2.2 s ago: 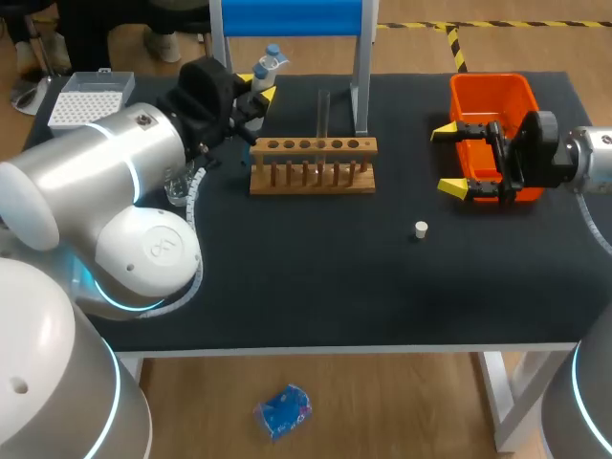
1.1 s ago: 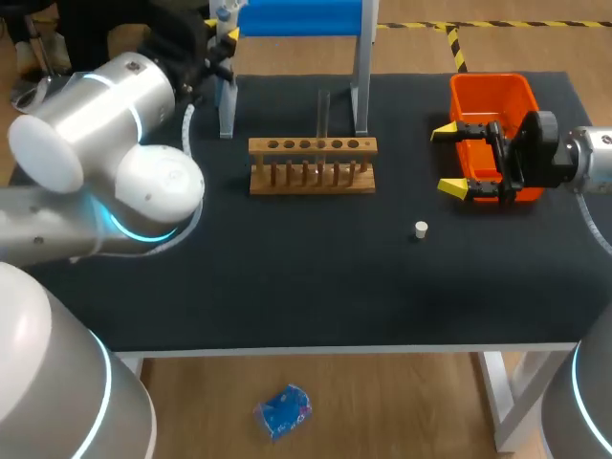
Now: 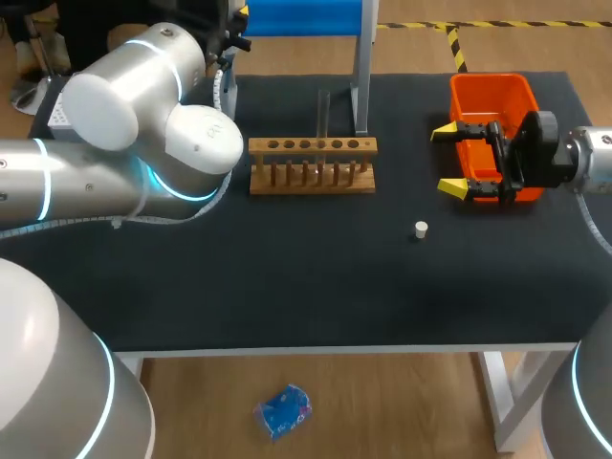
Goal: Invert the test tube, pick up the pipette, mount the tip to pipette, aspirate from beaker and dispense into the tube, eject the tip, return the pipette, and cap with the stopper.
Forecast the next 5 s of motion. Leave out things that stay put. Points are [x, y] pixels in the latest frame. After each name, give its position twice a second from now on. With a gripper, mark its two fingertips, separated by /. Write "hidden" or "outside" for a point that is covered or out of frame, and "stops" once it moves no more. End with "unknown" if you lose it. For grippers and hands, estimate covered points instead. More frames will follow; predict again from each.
white and blue pipette: [232, 21] [236, 18] [240, 14] [243, 15] [246, 16] [249, 18] hidden hidden hidden hidden [251, 33]
robot's left gripper: [231, 4]/[243, 9] outside/[242, 3] [239, 5]/[251, 8] [238, 13]/[250, 16] [240, 18]/[252, 20] [239, 8]/[251, 11] [238, 7]/[250, 9] [240, 9]/[252, 12] [240, 18]/[251, 20] [230, 17]/[263, 25] outside/[272, 4]

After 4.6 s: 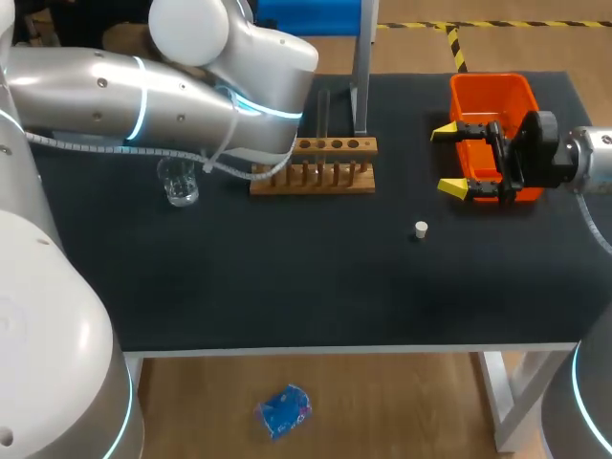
robot's left gripper: [227, 12]/[266, 22] outside/[272, 5] outside/[259, 20] [233, 14]/[267, 46] [246, 65]/[269, 99] [246, 64]/[264, 99] stops
robot's right gripper: [436, 181]/[429, 138] [436, 181]/[429, 138] [436, 181]/[429, 138] [436, 181]/[429, 138] [436, 181]/[429, 138] [436, 181]/[429, 138] [448, 200]/[447, 159] [454, 230]/[456, 191] [445, 243]/[449, 209] [429, 243]/[435, 210] [415, 248]/[423, 215]

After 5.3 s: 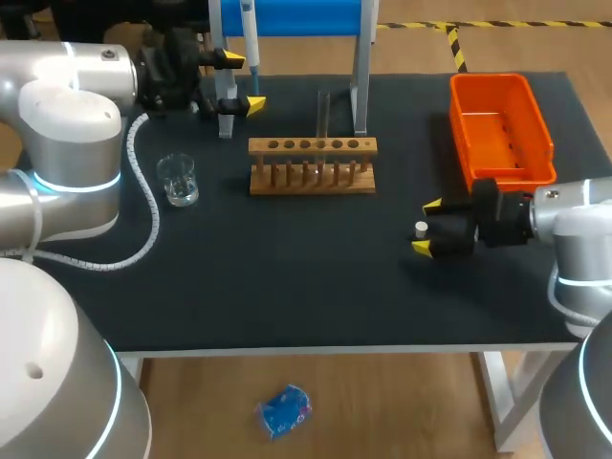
small white stopper: [421, 229] [421, 229] [421, 229] [422, 222] [423, 214] [422, 185] [419, 141] [411, 104] [386, 91] [361, 77] [341, 75]
robot's right gripper: [411, 245]/[420, 214] [413, 238]/[420, 217] [410, 239]/[418, 217] [412, 231]/[414, 225] [414, 224]/[416, 217] [413, 179]/[416, 172] [406, 109]/[408, 103] [407, 109]/[410, 102] [394, 104]/[396, 98] [353, 79]/[355, 73] [316, 66]/[318, 60]

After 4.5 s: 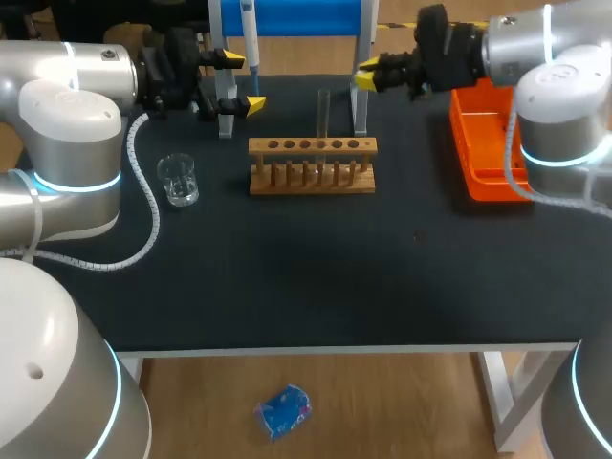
small white stopper: [361, 77] [341, 75] [322, 72] [322, 77] [326, 83] [324, 86] stops
robot's right gripper: [353, 79]/[355, 73] [316, 66]/[318, 60] [306, 72]/[309, 66] [318, 77]/[321, 72] [317, 83]/[320, 77] [315, 88]/[318, 82] [314, 90]/[317, 85] [315, 94]/[318, 89] [314, 86]/[328, 61] [325, 77]/[333, 46] [321, 65]/[323, 53]

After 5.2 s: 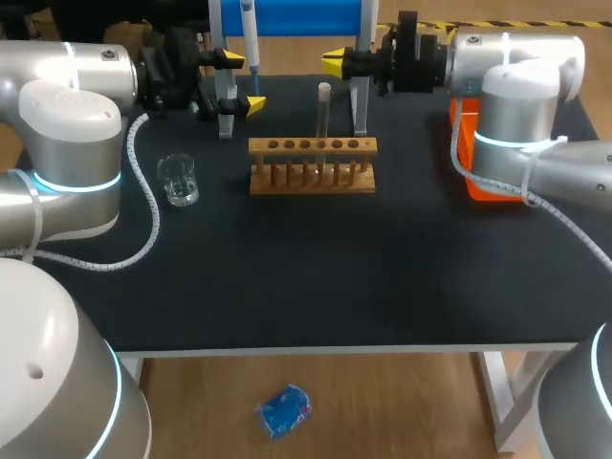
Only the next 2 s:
robot's right gripper: [319, 63]/[319, 60] [312, 69]/[312, 69] [310, 73]/[310, 73] [311, 81]/[311, 81] [311, 84]/[311, 83]

